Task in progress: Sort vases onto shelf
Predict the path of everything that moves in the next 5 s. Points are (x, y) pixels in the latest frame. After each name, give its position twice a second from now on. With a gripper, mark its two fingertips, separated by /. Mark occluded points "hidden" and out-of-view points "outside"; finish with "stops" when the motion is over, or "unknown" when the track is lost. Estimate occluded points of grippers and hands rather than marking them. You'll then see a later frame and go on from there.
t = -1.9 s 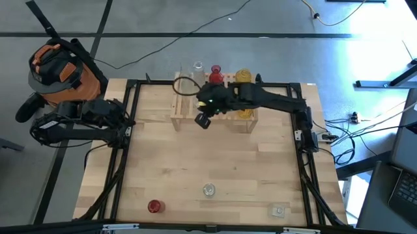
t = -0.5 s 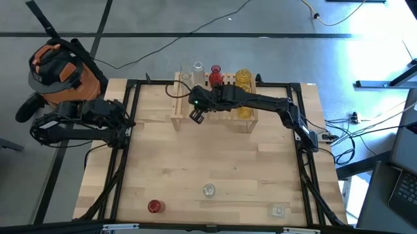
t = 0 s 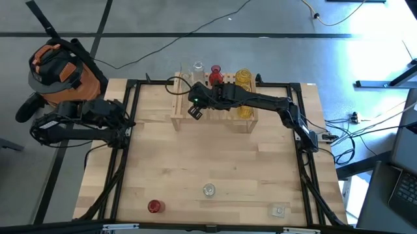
clear square vase: (278, 211) (278, 211) (278, 211) (278, 211) hidden hidden hidden hidden (276, 209) (267, 197) (242, 166)
robot's left gripper: (136, 124)/(137, 124) (136, 124)/(137, 124) (139, 140)/(139, 141) (144, 155)/(144, 155) (164, 185)/(164, 185) (164, 188)/(164, 188) (164, 188)/(164, 188) (168, 184)/(168, 184) (168, 183)/(168, 183) (172, 178)/(172, 178) (173, 176)/(173, 176)
robot's right gripper: (199, 97)/(199, 97) (199, 96)/(199, 96) (212, 119)/(212, 119) (229, 131)/(229, 131) (239, 171)/(239, 171) (273, 203)/(273, 203) (281, 213)/(284, 206) (277, 214)/(282, 205) (271, 208)/(273, 205) (264, 193)/(265, 191) (234, 164)/(235, 162)

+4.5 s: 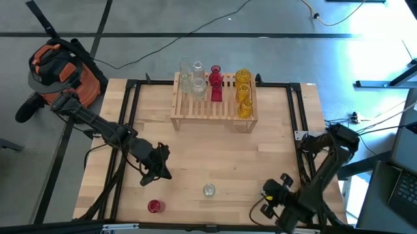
clear square vase: (267, 197) (242, 166) (216, 135) (195, 110) (191, 107) (189, 105) (189, 106) (189, 106) (187, 105) (185, 104) (185, 103)
robot's right gripper: (264, 193)/(265, 191) (234, 164)/(235, 162) (205, 116)/(206, 114) (191, 113)/(192, 110) (186, 106)/(187, 104) (186, 104)/(187, 98) (189, 96)/(191, 93) (198, 103)/(198, 103) (196, 109)/(196, 109) (191, 103)/(191, 103) (198, 107)/(198, 107)

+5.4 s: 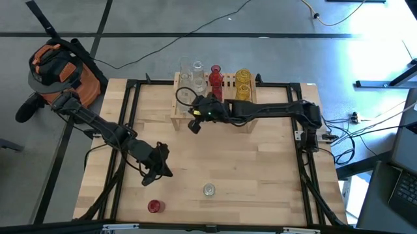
clear round vase: (208, 190) (208, 190) (208, 190) (208, 190) (207, 190) (206, 190) (206, 188) (205, 181) (201, 172) (199, 143) (197, 114)
robot's left gripper: (173, 176)/(173, 176) (170, 179)/(170, 179) (172, 179)/(172, 179) (186, 186)/(186, 186) (200, 185)/(200, 185) (193, 187)/(193, 187) (203, 186)/(203, 186) (203, 184)/(203, 184) (186, 160)/(186, 160) (165, 143)/(165, 143) (159, 140)/(159, 140)
robot's right gripper: (190, 110)/(190, 110) (190, 115)/(190, 115) (219, 171)/(219, 171) (224, 196)/(225, 190) (214, 191)/(216, 178) (214, 201)/(213, 189) (204, 195)/(205, 183) (202, 191)/(202, 183) (196, 177)/(198, 168) (191, 107)/(196, 101) (194, 101)/(200, 96)

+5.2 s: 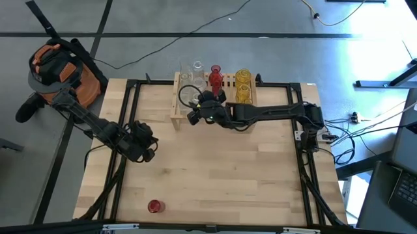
red round vase: (156, 207) (156, 207) (156, 207) (156, 207) (161, 203) (173, 195) (192, 168) (194, 159) (197, 151) (207, 130) (218, 106)
robot's left gripper: (158, 140)/(158, 140) (156, 138)/(156, 138) (156, 142)/(156, 142) (132, 195)/(132, 195) (141, 217)/(141, 217) (170, 203)/(170, 203) (196, 172)/(196, 172) (197, 174)/(197, 174) (193, 179)/(193, 179) (177, 163)/(177, 163) (178, 158)/(178, 158)
robot's right gripper: (192, 101)/(199, 96) (190, 99)/(201, 92) (190, 90)/(202, 80) (209, 132)/(214, 120) (209, 152)/(212, 140) (204, 182)/(202, 172) (199, 172)/(199, 162) (191, 165)/(193, 154) (189, 161)/(191, 153) (203, 124)/(209, 117) (211, 103)/(218, 98)

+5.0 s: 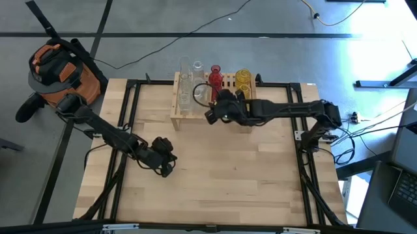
robot's left gripper: (178, 158)/(178, 158) (178, 158)/(178, 158) (178, 157)/(178, 157) (179, 158)/(179, 158) (179, 156)/(179, 156) (180, 156)/(180, 156) (184, 155)/(184, 155) (176, 115)/(176, 115) (153, 101)/(153, 101) (160, 113)/(160, 113) (163, 115)/(163, 115)
robot's right gripper: (211, 103)/(218, 98) (210, 102)/(218, 98) (207, 99)/(219, 92) (217, 89)/(224, 85) (216, 112)/(217, 112) (215, 108)/(215, 108) (210, 107)/(210, 107) (244, 90)/(244, 90) (277, 94)/(277, 94) (281, 105)/(281, 105) (284, 103)/(284, 103)

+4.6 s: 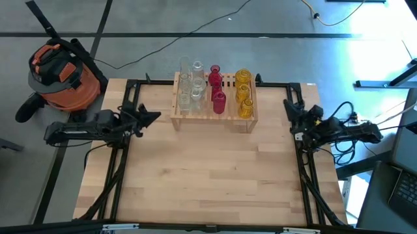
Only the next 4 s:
robot's left gripper: (161, 114)/(161, 114) (162, 114)/(162, 114) (165, 119)/(165, 119) (167, 126)/(167, 126) stops
robot's right gripper: (283, 102)/(283, 102) (281, 106)/(281, 106) (263, 127)/(263, 127) (262, 132)/(262, 132) (262, 132)/(262, 132) (266, 152)/(266, 152) (292, 178)/(292, 178) (280, 170)/(280, 170) (280, 170)/(280, 170)

